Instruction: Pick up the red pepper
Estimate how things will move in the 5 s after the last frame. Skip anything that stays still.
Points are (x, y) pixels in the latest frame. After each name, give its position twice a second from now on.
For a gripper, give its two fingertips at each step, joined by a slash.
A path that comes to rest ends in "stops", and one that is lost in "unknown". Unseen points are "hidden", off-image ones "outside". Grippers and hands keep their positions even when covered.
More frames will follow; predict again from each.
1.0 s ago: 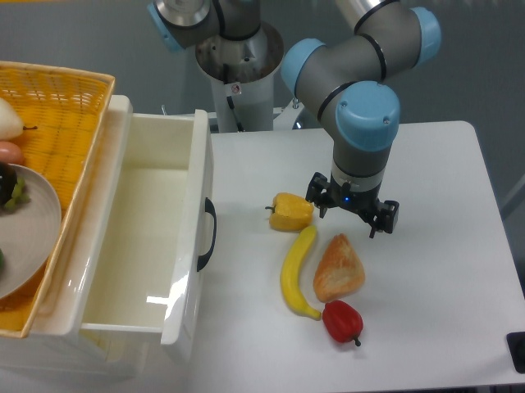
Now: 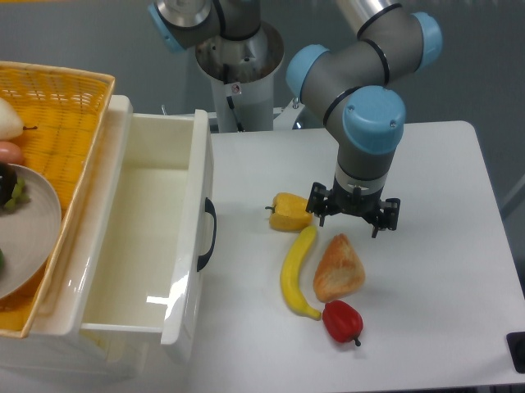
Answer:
gripper: (371, 233)/(324, 221) (377, 239)/(330, 242) (386, 267)/(343, 280) (379, 285)/(337, 298) (381, 303)/(340, 315) (378, 309)/(337, 320) (375, 313)/(335, 324) (372, 316)/(331, 325) (367, 317)/(326, 325) (360, 322)/(335, 327) (358, 322)/(338, 326)

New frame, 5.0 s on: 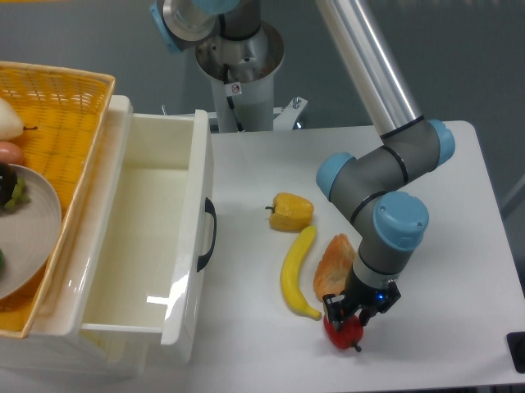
red pepper: (344, 328) (348, 329) (354, 327) (354, 327) (354, 327) (354, 327) (353, 327) (353, 325) (353, 314) (351, 291) (347, 262)
gripper: (358, 322)/(338, 326) (358, 320)/(337, 325) (375, 315)/(333, 323) (375, 319)/(333, 327) (375, 324)/(334, 333) (374, 324)/(333, 332) (370, 326)/(335, 332) (363, 327)/(342, 331) (363, 320)/(342, 323) (362, 297)/(340, 296) (357, 263)/(334, 259)

